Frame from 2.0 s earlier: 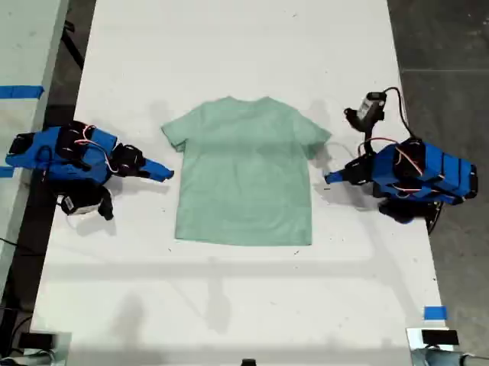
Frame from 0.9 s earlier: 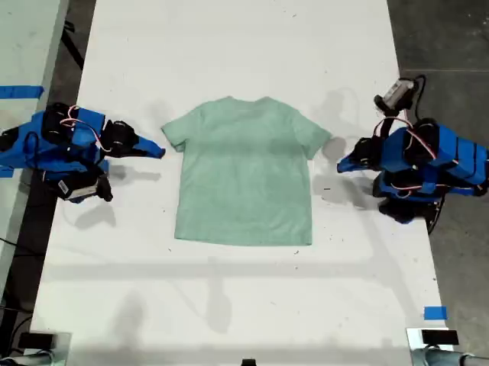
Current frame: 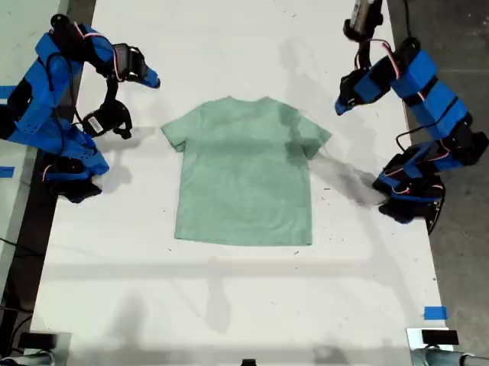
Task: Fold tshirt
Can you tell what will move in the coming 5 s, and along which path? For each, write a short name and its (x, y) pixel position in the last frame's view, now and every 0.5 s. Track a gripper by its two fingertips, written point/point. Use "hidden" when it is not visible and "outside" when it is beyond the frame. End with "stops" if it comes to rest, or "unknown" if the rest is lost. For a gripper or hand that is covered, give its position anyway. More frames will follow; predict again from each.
light green t-shirt: (245, 171) (245, 171) (245, 171) (247, 170) (253, 167) (255, 167) (251, 169) (251, 169) (251, 169) (249, 168) (242, 164)
robot's left gripper: (156, 83)/(156, 83) (156, 84)/(156, 84) (159, 92)/(159, 92) (161, 94)/(161, 94) (162, 97)/(162, 97) (163, 98)/(163, 98) (164, 100)/(164, 100) (162, 100)/(176, 99) (170, 105)/(192, 107) (172, 124)/(193, 128) (176, 119)/(177, 119)
robot's right gripper: (340, 109)/(339, 109) (345, 106)/(335, 109) (339, 121)/(321, 127) (328, 130)/(311, 137) (329, 128)/(328, 128) (293, 117)/(293, 117) (267, 144)/(260, 148) (295, 111)/(280, 117) (315, 116)/(303, 121) (323, 117)/(311, 122) (328, 121)/(316, 126)

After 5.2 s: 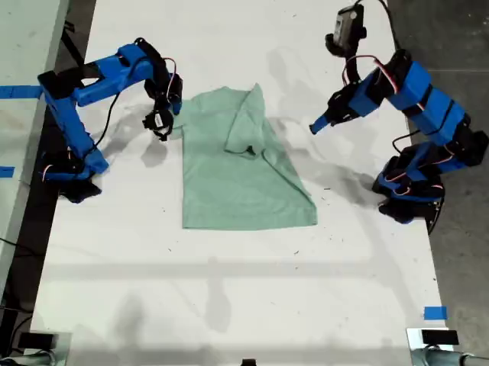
robot's left gripper: (174, 110)/(174, 110) (209, 106)/(209, 106) (235, 113)/(244, 114) (239, 108)/(255, 110) (203, 134)/(218, 136) (188, 167)/(203, 168) (184, 170)/(200, 171) (181, 169)/(196, 169) stops
robot's right gripper: (330, 122)/(317, 127) (331, 123)/(319, 128) (332, 126)/(319, 130) (332, 131)/(319, 135) (330, 146)/(319, 150) (313, 162)/(298, 171) (310, 179)/(294, 190) (304, 186)/(293, 194) (303, 186)/(303, 186) (300, 182)/(300, 183) (260, 191)/(260, 191)

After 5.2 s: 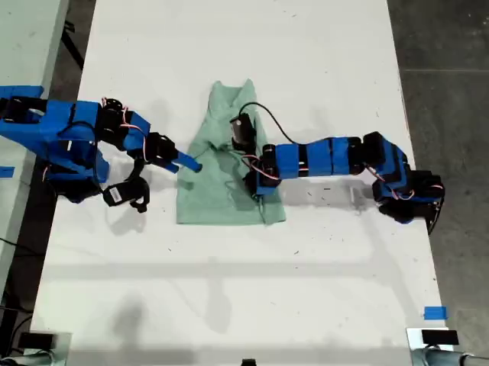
robot's left gripper: (180, 171)/(195, 170) (177, 174)/(191, 173) (165, 178)/(180, 180) (163, 181)/(180, 184) (172, 190)/(190, 194) (177, 189)/(180, 189) (170, 182)/(170, 182) (177, 179)/(178, 179) (210, 192)/(212, 192) (204, 170)/(222, 173) (184, 191)/(198, 192)
robot's right gripper: (258, 196)/(256, 197) (272, 173)/(255, 182) (283, 167)/(268, 174) (285, 166)/(270, 174) (287, 167)/(273, 175) (292, 170)/(278, 177) (293, 170)/(279, 177) (293, 170)/(279, 177) (297, 169)/(283, 176) (298, 171)/(284, 177) (282, 193)/(267, 201)

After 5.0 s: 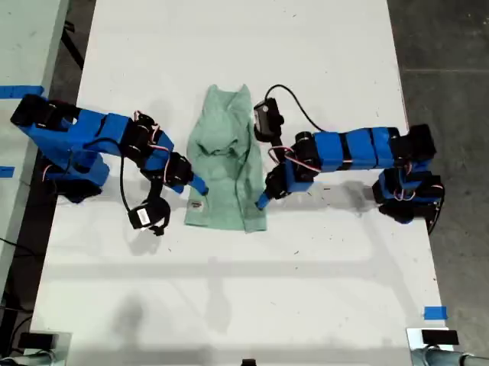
light green t-shirt: (227, 162) (227, 162) (227, 162) (227, 164) (229, 176) (231, 183) (229, 161) (226, 152) stops
robot's left gripper: (184, 191)/(198, 192) (186, 206)/(202, 208) (190, 216)/(205, 218) (196, 221)/(201, 222) (194, 229)/(195, 229) (199, 235)/(199, 235) (214, 152)/(215, 152) (200, 107)/(214, 106) (159, 79)/(174, 74) (170, 163)/(170, 163) (167, 172)/(167, 172)
robot's right gripper: (282, 193)/(267, 201) (273, 201)/(255, 211) (270, 207)/(253, 217) (268, 209)/(264, 211) (276, 218)/(275, 218) (275, 221)/(274, 222) (260, 154)/(259, 154) (258, 121)/(241, 126) (325, 96)/(309, 98) (336, 161)/(331, 162) (333, 177)/(333, 177)

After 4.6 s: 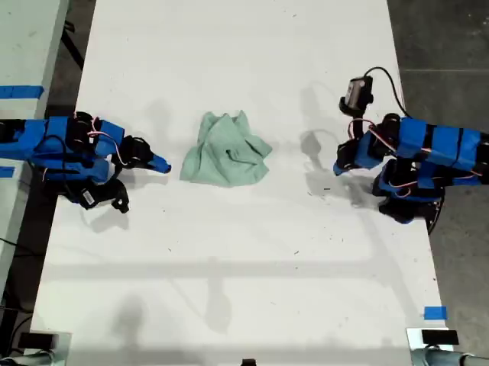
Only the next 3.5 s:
robot's right gripper: (338, 169)/(337, 169) (323, 174)/(323, 174) (264, 160)/(264, 160) (247, 165)/(247, 165) (268, 85)/(268, 85) (300, 118)/(300, 118) (333, 175)/(333, 175) (330, 185)/(329, 184)

